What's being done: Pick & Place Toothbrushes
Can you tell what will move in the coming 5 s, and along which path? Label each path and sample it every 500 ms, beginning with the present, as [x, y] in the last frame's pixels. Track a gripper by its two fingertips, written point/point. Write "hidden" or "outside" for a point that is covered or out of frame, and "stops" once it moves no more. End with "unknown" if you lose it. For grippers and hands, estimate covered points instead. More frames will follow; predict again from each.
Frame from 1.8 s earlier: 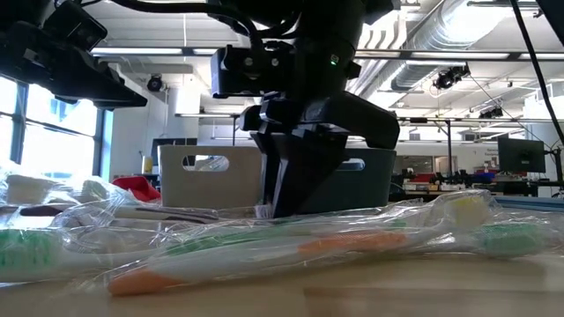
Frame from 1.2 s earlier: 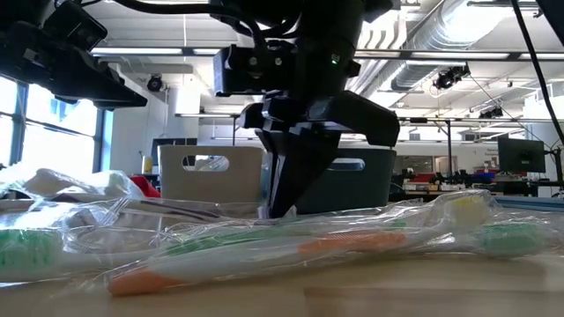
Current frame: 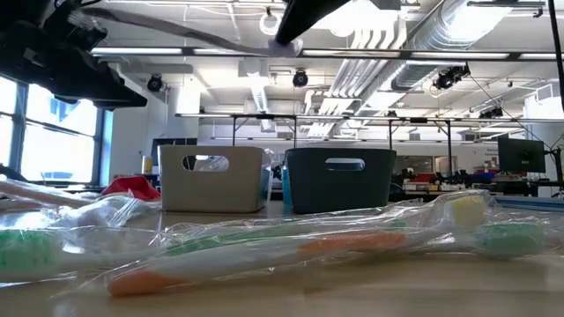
wrapped purple and white toothbrush: [183, 33] [227, 57] [269, 65] [304, 60] [315, 93] [317, 132] hidden hidden hidden hidden hidden
robot's left gripper: [145, 101]/[134, 96] [145, 101]/[134, 96] [145, 102]/[134, 96] [143, 106]/[132, 99] [143, 107]/[132, 99] [143, 107]/[132, 99] [142, 107]/[132, 99] [142, 107]/[132, 99] [142, 107]/[132, 99] [142, 108]/[132, 100] [140, 112]/[130, 105]
robot's right gripper: [284, 41]/[284, 41] [303, 54]/[303, 54] [328, 58]/[328, 58] [355, 54]/[355, 54] [355, 78]/[355, 78] [341, 141]/[341, 141] [338, 157]/[338, 157] [333, 155]/[334, 155] [334, 163]/[334, 163] [326, 162]/[334, 165] [326, 106]/[329, 110]

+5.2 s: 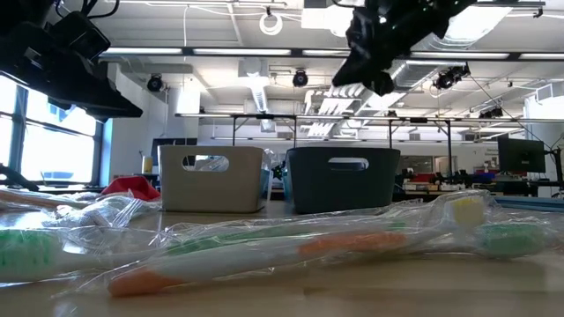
robot's left gripper: [140, 112]/[130, 105] [140, 112]/[130, 105] [140, 112]/[130, 105] [140, 112]/[130, 105] [140, 112]/[132, 101] [151, 84]/[142, 75] [154, 76]/[144, 65] [155, 81]/[147, 68] [155, 83]/[148, 71] stops
robot's right gripper: [334, 84]/[334, 85] [344, 71]/[344, 72] [356, 63]/[356, 63] [413, 65]/[413, 65] [464, 45]/[464, 46] [524, 40]/[523, 40] outside outside outside outside outside

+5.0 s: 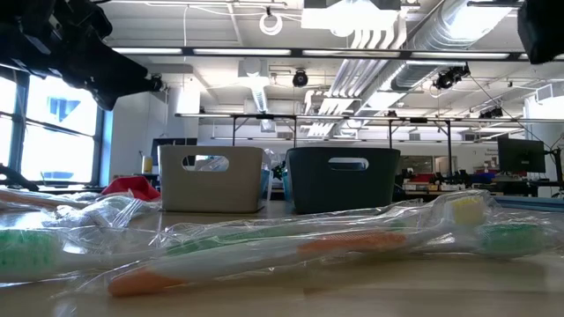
wrapped orange and white toothbrush: hidden hidden hidden hidden hidden hidden [553, 219] [551, 218] [532, 205] [481, 175] [430, 145]
robot's right gripper: outside outside outside outside outside outside outside outside outside outside [477, 174]/[477, 174]

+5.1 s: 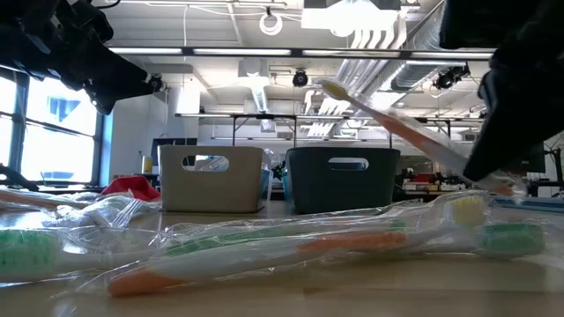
wrapped orange and white toothbrush: [420, 139] [347, 110] [273, 80] [236, 61] [235, 64] [244, 77] [247, 81] [243, 76] [239, 71] stops
robot's left gripper: [153, 89]/[147, 76] [153, 89]/[147, 76] [152, 90]/[147, 75] [149, 103]/[145, 87] [145, 131]/[142, 118] [146, 154]/[147, 146] [167, 122]/[169, 116] [183, 123]/[185, 117] [186, 116]/[186, 107] stops
robot's right gripper: [464, 173]/[464, 173] [392, 161]/[392, 161] [299, 129]/[300, 130] [250, 99]/[251, 100] [245, 96]/[245, 96] [252, 102]/[252, 102] [255, 107]/[255, 107] [251, 103]/[251, 104] [248, 100]/[248, 101] [247, 99]/[247, 99] [250, 107]/[250, 107]

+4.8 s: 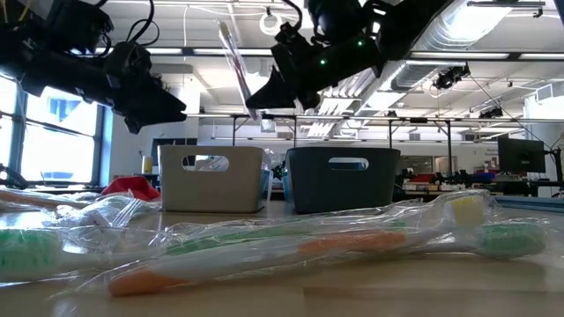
wrapped orange and white toothbrush: [238, 70] [235, 66] [234, 64] [235, 65] [236, 66] [237, 68] [237, 68] [239, 76] [241, 87] stops
robot's left gripper: [186, 117]/[186, 108] [185, 121]/[185, 112] [191, 104]/[191, 95] [193, 95]/[193, 86] [196, 79]/[194, 69] [200, 92]/[198, 83] [208, 79]/[206, 69] [229, 88]/[229, 79] [231, 76]/[231, 67] [233, 83]/[233, 74] [253, 87]/[254, 79]
robot's right gripper: [249, 103]/[249, 104] [246, 99]/[246, 99] [246, 97]/[246, 97] [246, 98]/[246, 98] [247, 98]/[247, 99] [248, 100]/[248, 101] [248, 100]/[248, 101] [251, 108]/[251, 109] [255, 117]/[255, 118] stops

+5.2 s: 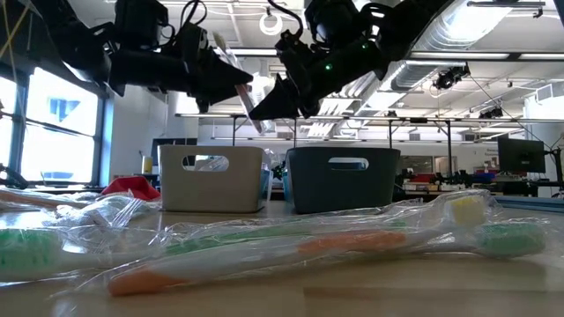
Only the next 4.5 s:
wrapped orange and white toothbrush: [240, 84] [241, 85] [241, 85] [235, 88] [229, 92] [222, 97] [217, 102] [220, 113] [225, 138] [225, 157]
robot's left gripper: [253, 89]/[254, 80] [253, 86]/[254, 81] [254, 83]/[254, 82] [253, 89]/[253, 88] [245, 86]/[245, 85] [231, 97]/[232, 97] [227, 102]/[227, 102] [231, 115]/[231, 115] [238, 130]/[239, 129] [234, 158]/[235, 157]
robot's right gripper: [252, 116]/[253, 116] [253, 116]/[254, 117] [254, 117]/[254, 117] [252, 116]/[255, 118] [289, 95]/[292, 101] [327, 109]/[328, 111] [316, 101]/[316, 101] [320, 84]/[320, 84] [335, 98]/[335, 98] [337, 102]/[337, 102]

